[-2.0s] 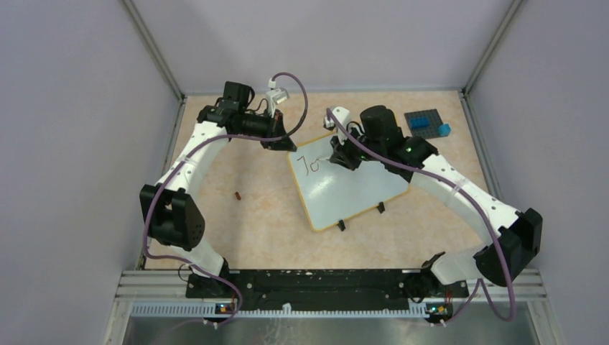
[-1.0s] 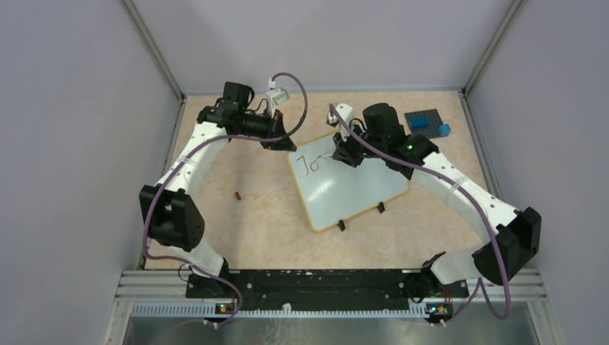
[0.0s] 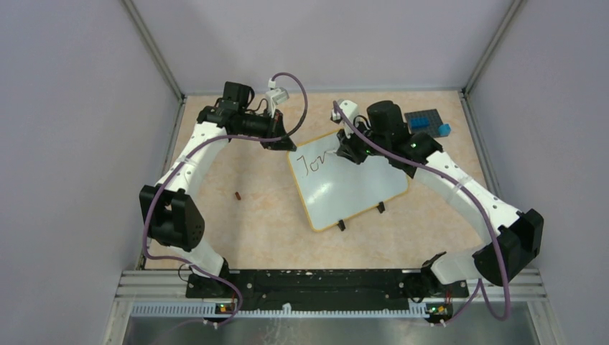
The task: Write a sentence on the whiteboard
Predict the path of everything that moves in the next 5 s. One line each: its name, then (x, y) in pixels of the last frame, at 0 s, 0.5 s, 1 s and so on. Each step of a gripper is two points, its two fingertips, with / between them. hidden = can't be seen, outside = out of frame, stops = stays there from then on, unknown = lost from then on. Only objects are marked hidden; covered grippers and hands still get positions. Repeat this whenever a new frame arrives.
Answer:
white marker pen: (338, 152) (336, 160) (335, 168) (333, 170) (340, 165) (349, 161) stops
robot's right gripper: (339, 151)/(339, 150) (339, 155)/(340, 155) (338, 169)/(338, 168) (331, 167)/(332, 166) (344, 161)/(344, 160) stops

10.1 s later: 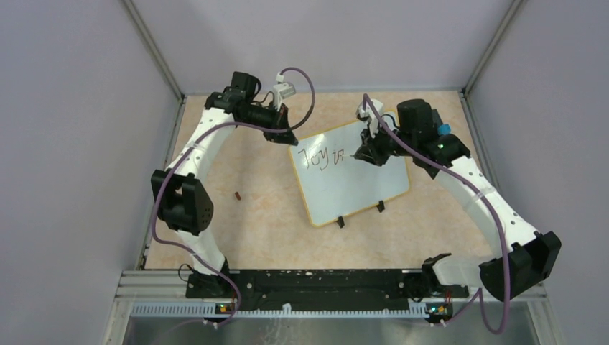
white marker pen: (356, 156) (357, 160) (365, 149) (366, 149) (367, 147) (367, 146) (365, 145) (364, 147) (364, 156) (365, 152) (367, 150)
robot's right gripper: (356, 153)/(356, 153) (356, 158)/(357, 157) (366, 147)/(366, 147) (368, 145)/(368, 145) (368, 147)/(369, 146) (366, 146)/(367, 146) (364, 142)/(364, 142) (364, 147)/(364, 146) (363, 159)/(364, 159) (365, 148)/(365, 148) (369, 148)/(370, 147)

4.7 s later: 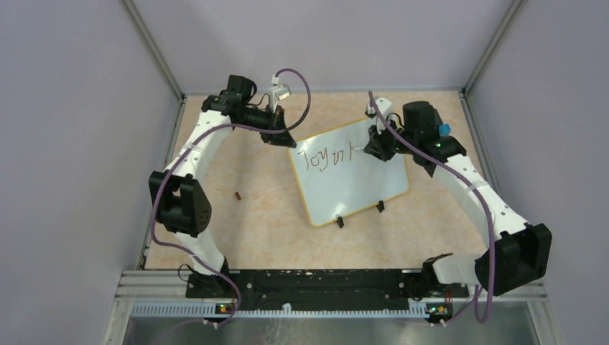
white marker pen: (365, 149) (368, 151) (363, 161) (367, 160) (369, 155) (374, 152) (376, 146) (373, 147) (370, 152) (373, 154) (377, 152)
robot's right gripper: (366, 148)/(367, 147) (369, 149)/(370, 148) (362, 160)/(362, 160) (367, 159)/(368, 158) (371, 153)/(372, 153) (374, 151)/(375, 151) (378, 143)/(378, 143) (372, 146)/(372, 145) (370, 152)/(370, 151) (373, 154)/(373, 154) (378, 153)/(378, 153)

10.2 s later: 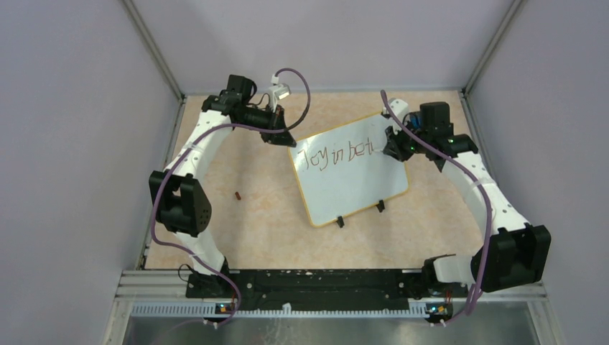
white marker pen: (384, 151) (385, 147) (385, 144) (387, 143) (388, 147) (393, 145) stops
robot's right gripper: (385, 150)/(386, 149) (385, 149)/(386, 148) (385, 142)/(385, 141) (388, 140)/(389, 140) (390, 147)/(390, 146) (392, 146)/(393, 145) (396, 141)/(397, 140) (392, 138)/(393, 138) (391, 145)/(391, 145) (393, 145)/(393, 144) (394, 138)/(395, 138)

